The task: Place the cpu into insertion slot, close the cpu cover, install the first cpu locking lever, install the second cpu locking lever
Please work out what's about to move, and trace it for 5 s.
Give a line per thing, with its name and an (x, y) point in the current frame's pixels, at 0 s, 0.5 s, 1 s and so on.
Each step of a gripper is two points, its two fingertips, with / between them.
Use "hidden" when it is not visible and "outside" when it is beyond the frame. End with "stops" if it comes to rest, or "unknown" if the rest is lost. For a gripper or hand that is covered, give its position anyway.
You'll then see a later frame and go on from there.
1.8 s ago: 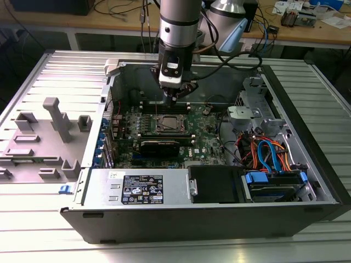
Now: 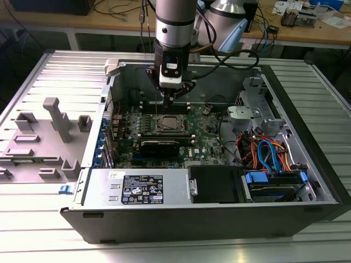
gripper: (168, 105)/(168, 105) (166, 105)/(166, 105) (166, 105)/(166, 105) (166, 105)/(166, 105) (163, 105)/(163, 105) (162, 105)/(162, 105) (162, 105)/(162, 105) (161, 105)/(161, 105) (160, 105)/(160, 105) (158, 105)/(158, 105) (155, 105)/(155, 105)

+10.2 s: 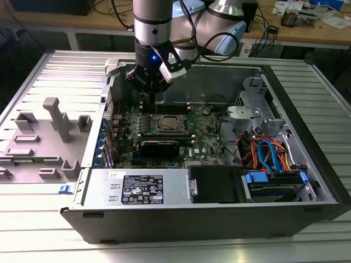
metal cpu locking lever: (156, 105) (156, 105) (160, 107) (167, 110) stops
gripper: (152, 102)/(152, 102) (153, 102)/(153, 102) (152, 101)/(152, 101) (157, 100)/(157, 100) (158, 100)/(157, 100) (158, 100)/(158, 100) (160, 101)/(160, 101) (162, 102)/(162, 102) (163, 103)/(163, 103) (164, 103)/(164, 103) (166, 105)/(165, 105)

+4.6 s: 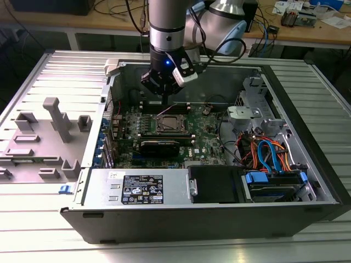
gripper: (165, 104)/(164, 104) (166, 105)/(166, 105) (167, 106)/(167, 106) (168, 107)/(168, 107) (169, 107)/(169, 107) (170, 108)/(170, 108) (172, 109)/(172, 109) (172, 109)/(172, 109) (173, 110)/(173, 110) stops

